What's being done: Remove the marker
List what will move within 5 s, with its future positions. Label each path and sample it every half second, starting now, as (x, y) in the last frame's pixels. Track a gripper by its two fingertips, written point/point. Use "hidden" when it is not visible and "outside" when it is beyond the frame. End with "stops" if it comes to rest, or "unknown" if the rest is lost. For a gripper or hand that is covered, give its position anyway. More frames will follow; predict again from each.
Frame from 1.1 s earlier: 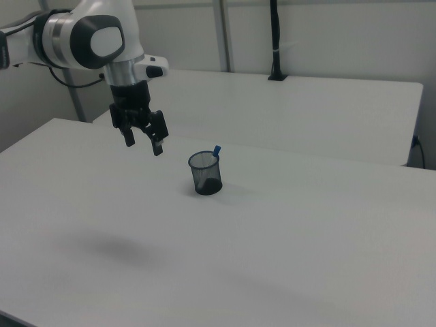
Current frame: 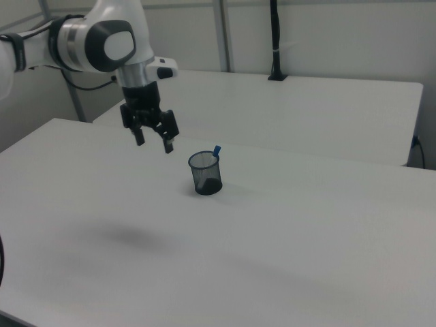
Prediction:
blue and white marker: (208, 168) (208, 168) (208, 168) (208, 168) (208, 168) (208, 157) (207, 141) (206, 126) (180, 142) (141, 173) (116, 198)
gripper: (169, 152)/(143, 145) (193, 144)/(169, 135) (208, 138)/(188, 126) (220, 145)/(203, 134) (226, 150)/(213, 142) (224, 153)/(216, 148) (224, 146)/(221, 144) (220, 114)/(216, 112) (205, 96)/(202, 93) (149, 156)/(144, 155) (136, 183)/(132, 182)

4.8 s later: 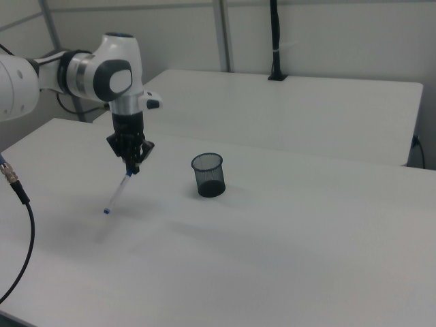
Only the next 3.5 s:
blue and white marker: (119, 191) (113, 206) (110, 216) (110, 218) (113, 218) (115, 219) stops
gripper: (137, 172)/(132, 171) (132, 189)/(127, 187) (125, 201)/(119, 200) (133, 193)/(115, 189) (158, 152)/(133, 146) (177, 134)/(150, 125) (179, 136)/(152, 126) unknown

